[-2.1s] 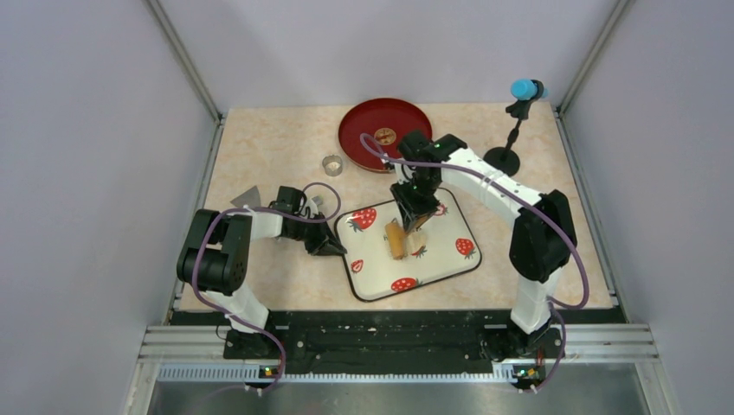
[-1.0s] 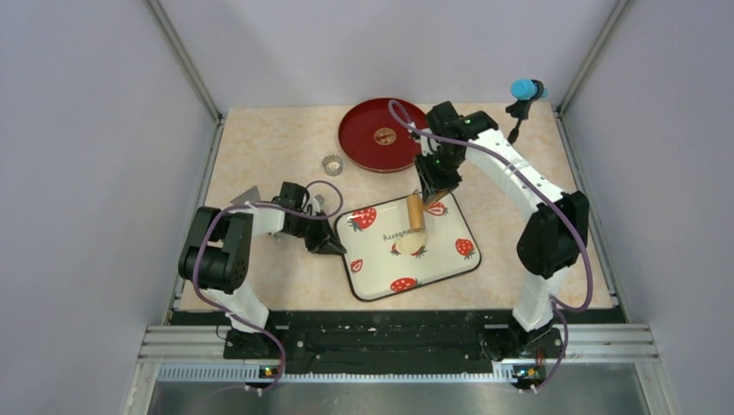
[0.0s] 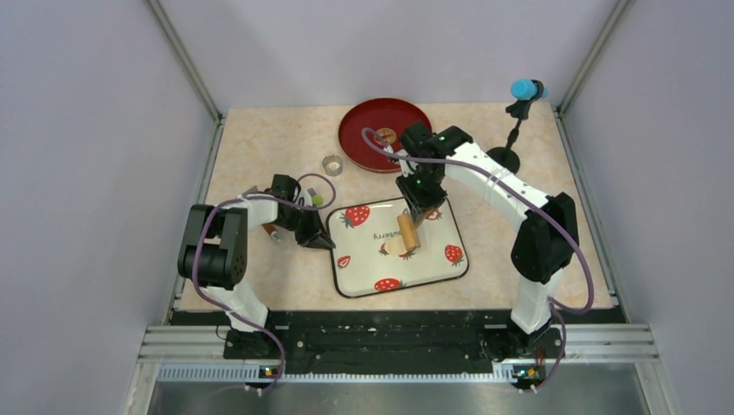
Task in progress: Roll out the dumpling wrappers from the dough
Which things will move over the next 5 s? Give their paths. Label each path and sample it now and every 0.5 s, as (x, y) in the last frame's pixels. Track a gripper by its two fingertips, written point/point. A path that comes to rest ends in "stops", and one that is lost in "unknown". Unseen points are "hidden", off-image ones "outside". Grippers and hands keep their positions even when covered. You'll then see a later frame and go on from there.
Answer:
strawberry-print tray: (398, 245) (396, 246) (394, 246) (392, 246) (390, 246) (389, 245) (388, 244) stops
wooden dough roller: (416, 226) (414, 227) (412, 229) (410, 229) (410, 229) (410, 229) (411, 229) (413, 229) (415, 229) (429, 230) (439, 227)
robot's left gripper: (332, 247)/(333, 247) (332, 247)/(333, 247) (330, 247)/(331, 247) (327, 248)/(327, 248) (323, 248)/(324, 248) (322, 248)/(322, 248) (321, 248)/(322, 247) stops
robot's right gripper: (416, 221)/(424, 217) (414, 226)/(421, 222) (417, 227)/(425, 223) (416, 226)/(423, 223) (415, 225)/(423, 223) (417, 225)/(425, 223) (420, 227)/(428, 226) (421, 228)/(428, 226) (424, 227)/(432, 226) (438, 227)/(446, 226) (445, 224)/(453, 223)

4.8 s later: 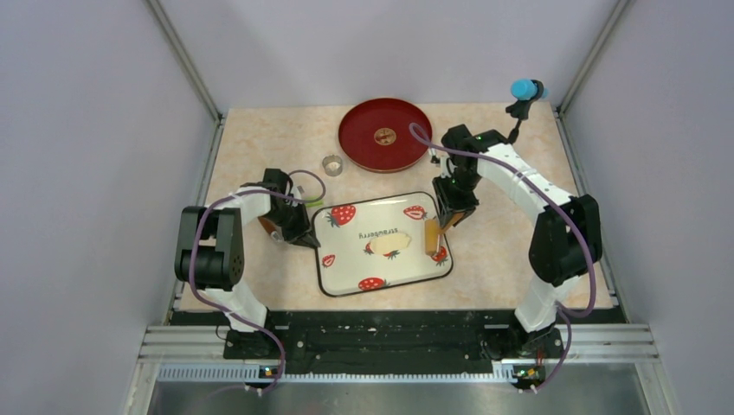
wooden dough roller: (442, 230) (433, 219) (425, 207) (428, 220) (430, 217) (421, 212) (410, 224) (416, 227) (421, 228) (425, 227) (436, 225)
robot's right gripper: (446, 226)/(454, 224) (440, 214)/(447, 213) (427, 204)/(434, 202) (425, 216)/(433, 213) (432, 221)/(440, 218) (419, 200)/(427, 196) (412, 221)/(420, 217) (417, 224)/(424, 221) (424, 226)/(431, 223) (430, 225)/(437, 223) (434, 223)/(442, 222)

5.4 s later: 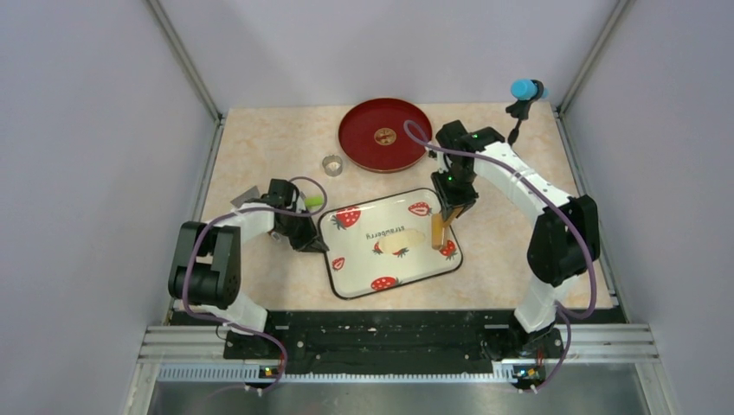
strawberry-print tray: (391, 243) (392, 244) (393, 246) (402, 244) (405, 237) stops
pale dough piece: (400, 241) (402, 242) (403, 242) (410, 239) (410, 228) stops
wooden dough roller: (446, 224) (438, 208) (430, 201) (429, 202) (431, 209) (436, 219) (433, 218) (433, 220) stops
robot's left gripper: (327, 250)/(327, 250) (312, 241)/(330, 234) (320, 219)/(335, 215) (335, 232)/(335, 232) (341, 255)/(341, 255) (348, 263)/(348, 263) stops
robot's right gripper: (448, 218)/(456, 216) (437, 200)/(445, 198) (432, 196)/(439, 194) (431, 196)/(438, 194) (438, 203)/(445, 202) (440, 212)/(448, 212) (437, 217)/(444, 217) (436, 218)/(443, 218) (435, 221)/(442, 221) stops

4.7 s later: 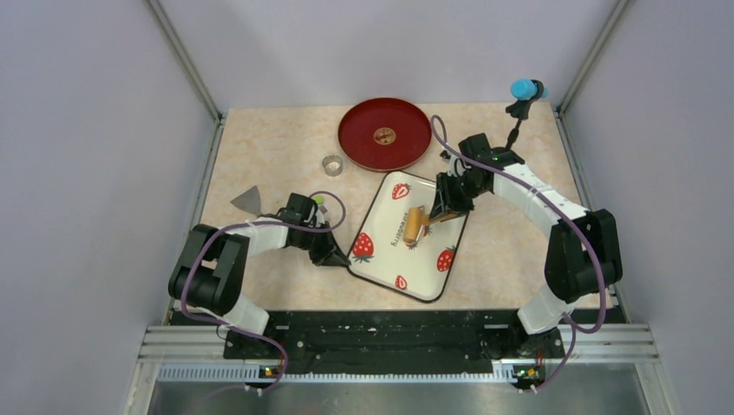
wooden dough roller: (429, 221) (426, 221) (397, 217) (405, 213) (428, 204) (431, 212) (433, 212) (432, 212) (418, 214) (408, 216) (403, 213)
robot's right gripper: (432, 223)/(440, 224) (430, 223)/(437, 223) (405, 218)/(412, 219) (407, 207)/(414, 206) (434, 199)/(441, 199) (435, 209)/(442, 209) (437, 210)/(444, 210) (436, 213)/(443, 214) (429, 215)/(436, 216) (418, 220)/(424, 222) (393, 215)/(400, 214)

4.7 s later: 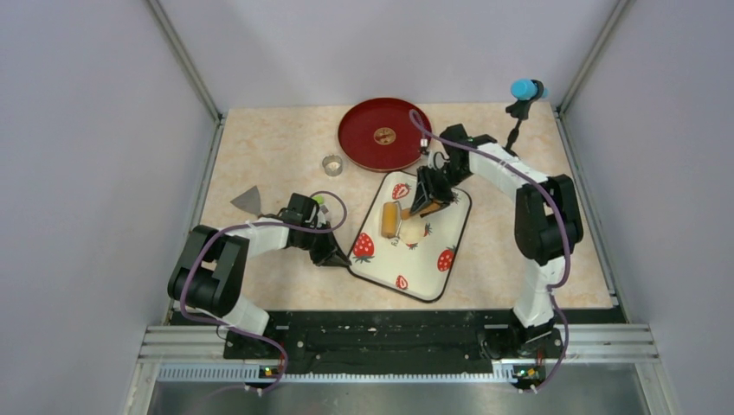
pale dough piece: (413, 228) (413, 228) (413, 228) (413, 228) (413, 228) (412, 228) (411, 229) (409, 229) (412, 243) stops
wooden dough roller: (406, 216) (402, 212) (429, 208) (429, 219) (426, 221) (424, 210) (422, 196) (421, 182) (443, 187) (460, 190) (491, 198)
robot's left gripper: (349, 264)/(349, 264) (349, 264)/(349, 264) (349, 264)/(349, 264) (349, 264)/(349, 264) (349, 264)/(349, 264) (349, 264)/(349, 264) (348, 263)/(348, 263) (339, 256)/(339, 256) (334, 245)/(334, 245) (335, 222)/(335, 222) (335, 217)/(335, 217)
robot's right gripper: (413, 216)/(420, 217) (398, 210)/(405, 209) (432, 200)/(440, 199) (433, 219)/(440, 219) (429, 222)/(436, 222) (423, 224)/(430, 225) (409, 220)/(415, 221) (428, 181)/(434, 182) (448, 185)/(455, 186) (463, 187)/(470, 190) (496, 196)/(502, 200)

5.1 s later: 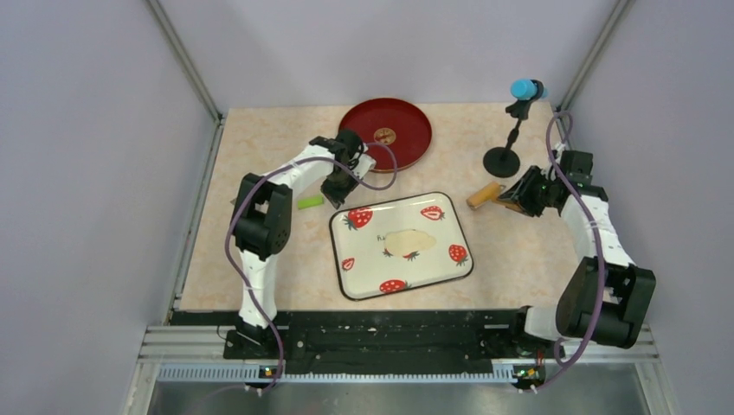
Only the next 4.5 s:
metal ring cutter: hidden hidden hidden (333, 165) (333, 165) (333, 165) (336, 165) (339, 171) (342, 188) (378, 218)
robot's left gripper: (337, 208)/(337, 208) (334, 184)/(345, 191) (322, 177)/(344, 176) (309, 203)/(323, 188) (307, 176)/(315, 162) (315, 170)/(322, 160) (332, 171)/(333, 170) (329, 172)/(329, 172) (334, 193)/(334, 193) (373, 224)/(373, 224)
robot's right gripper: (501, 199)/(507, 204) (506, 204)/(511, 210) (507, 207)/(519, 219) (505, 206)/(528, 227) (500, 209)/(522, 230) (495, 210)/(517, 231) (494, 210)/(516, 230) (493, 210)/(515, 229) (480, 209)/(502, 227) (471, 220)/(493, 237)

